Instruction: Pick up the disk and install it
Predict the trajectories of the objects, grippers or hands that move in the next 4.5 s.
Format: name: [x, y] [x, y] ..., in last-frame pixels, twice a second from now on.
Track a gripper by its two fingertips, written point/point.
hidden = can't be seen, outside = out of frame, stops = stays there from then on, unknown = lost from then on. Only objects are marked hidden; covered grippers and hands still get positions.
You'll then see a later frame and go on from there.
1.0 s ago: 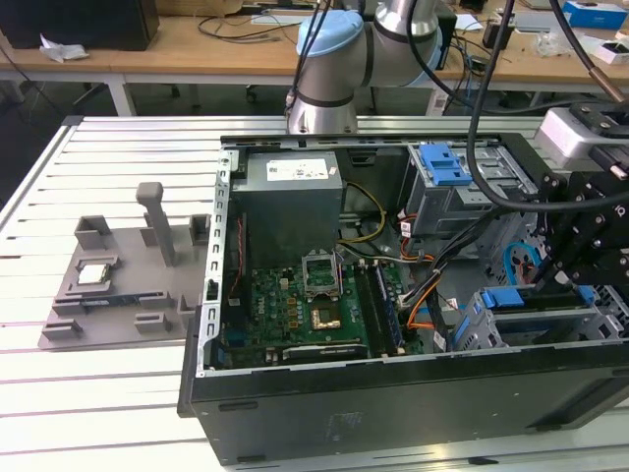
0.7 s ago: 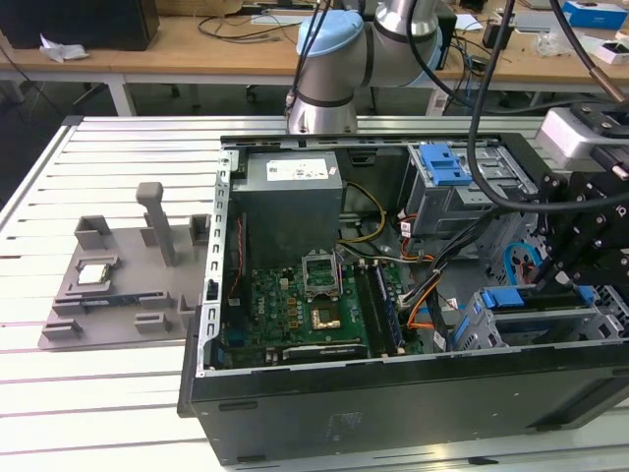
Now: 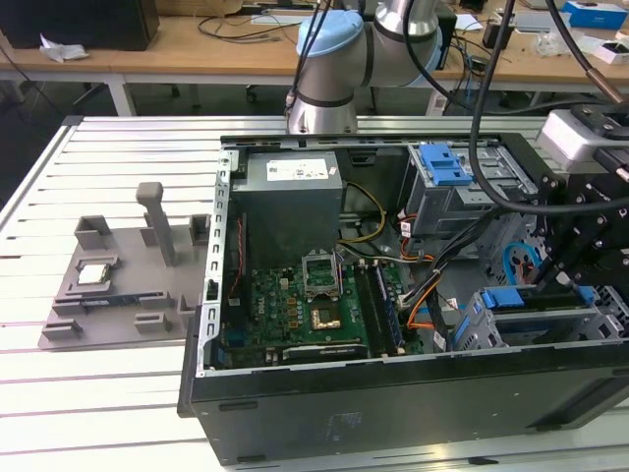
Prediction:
gripper: [559, 272]/[563, 276] [560, 270]/[564, 275] [563, 266]/[567, 271] [564, 267]/[568, 272] [560, 268]/[564, 273] [558, 269]/[562, 273] [558, 269]/[562, 274] [556, 267]/[564, 277] [561, 254]/[569, 263] [571, 247]/[571, 247]

